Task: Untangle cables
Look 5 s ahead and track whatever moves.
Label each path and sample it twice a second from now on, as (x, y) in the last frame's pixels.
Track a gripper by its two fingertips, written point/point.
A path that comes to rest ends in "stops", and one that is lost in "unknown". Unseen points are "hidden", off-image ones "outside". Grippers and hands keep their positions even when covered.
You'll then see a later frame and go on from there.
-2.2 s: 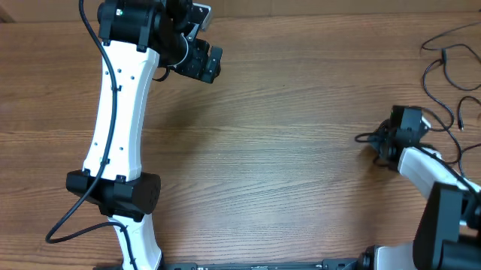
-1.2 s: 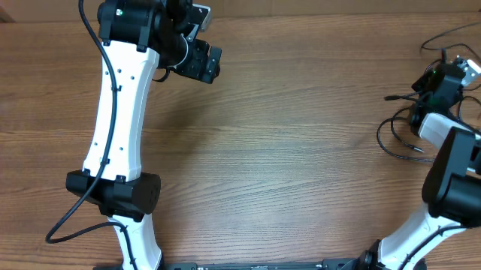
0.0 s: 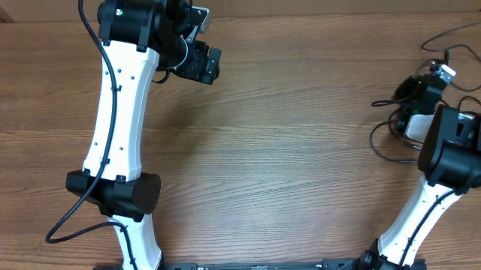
robot's left gripper: (182, 66)/(218, 74) (183, 64)/(218, 73) (183, 64)/(218, 73) (183, 60)/(219, 69) (188, 64)/(221, 72) (214, 69)/(246, 80) (212, 69)/(245, 81) (212, 67)/(245, 80) (157, 12)/(205, 19) (66, 12)/(128, 6) (71, 13)/(133, 9)
robot's right gripper: (419, 79)/(419, 79) (403, 93)/(403, 93) (405, 116)/(405, 116) (409, 69)/(416, 75) (428, 81)/(434, 85) (456, 98)/(456, 98) (463, 114)/(463, 114) (478, 125)/(478, 125) outside outside (400, 150)/outside

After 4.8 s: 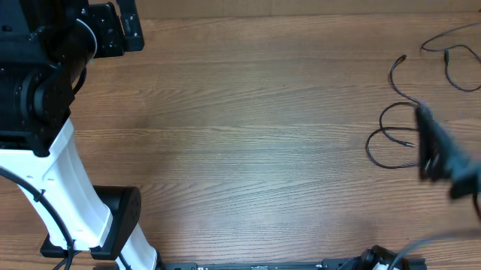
robot's left gripper: (71, 13)/(133, 9) (73, 15)/(133, 11) (80, 15)/(140, 13) (90, 15)/(148, 13) (91, 15)/(149, 14) (91, 15)/(149, 14) (90, 15)/(148, 14) (68, 16)/(131, 15) (100, 97)/(154, 100) (129, 140)/(175, 149) (131, 158)/(170, 158)
robot's right gripper: (425, 105)/outside (377, 164)/(444, 136) (326, 170)/(360, 140) (334, 161)/(369, 150) (356, 156)/(387, 166) (358, 157)/(390, 169) stops

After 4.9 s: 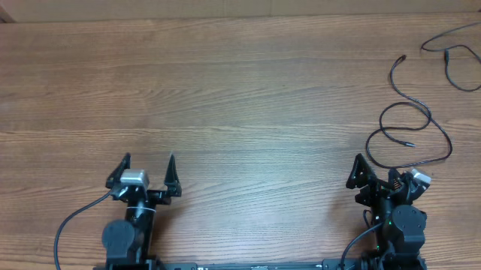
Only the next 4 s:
robot's left gripper: (130, 154)/(171, 156) (127, 159)/(168, 158) (121, 161)/(161, 156) stops
robot's right gripper: (359, 157)/(390, 169) (359, 157)/(390, 169) (359, 157)/(390, 169) (359, 157)/(390, 169) (367, 145)/(398, 153) (359, 145)/(396, 147) (350, 151)/(390, 149) (352, 151)/(395, 148) (353, 151)/(396, 149)

